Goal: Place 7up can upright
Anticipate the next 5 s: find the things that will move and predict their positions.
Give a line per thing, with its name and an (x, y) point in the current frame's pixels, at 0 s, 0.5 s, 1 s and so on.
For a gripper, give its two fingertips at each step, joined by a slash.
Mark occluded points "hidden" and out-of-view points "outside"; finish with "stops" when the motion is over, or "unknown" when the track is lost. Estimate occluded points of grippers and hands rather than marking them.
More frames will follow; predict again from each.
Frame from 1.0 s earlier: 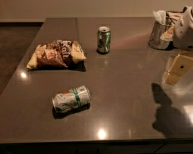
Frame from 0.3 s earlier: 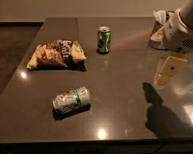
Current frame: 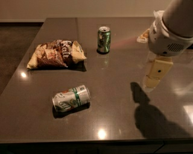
white and green 7up can: (71, 98) (71, 98) (71, 98) (71, 99) (71, 97) (72, 98) (73, 94) (79, 86) (84, 80) (88, 78) (90, 77)
robot gripper with yellow fingers: (147, 90)/(138, 40) (129, 99)/(113, 48) (107, 112)/(87, 60) (89, 122)/(70, 72) (74, 127)/(58, 80) (69, 120)/(58, 84) (68, 110)/(63, 88) (72, 100)/(71, 80) (75, 92)/(76, 72) (77, 86)/(80, 68) (79, 82)/(84, 65)

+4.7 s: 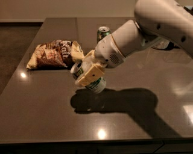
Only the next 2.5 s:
white and green 7up can: (89, 77) (91, 77) (93, 76) (94, 77) (95, 76) (96, 77)
robot gripper with yellow fingers: (78, 84)/(81, 66) (80, 81)/(85, 65) (82, 79)/(89, 63) (83, 79)/(91, 63) (85, 78)/(94, 63) (84, 84)/(97, 59)

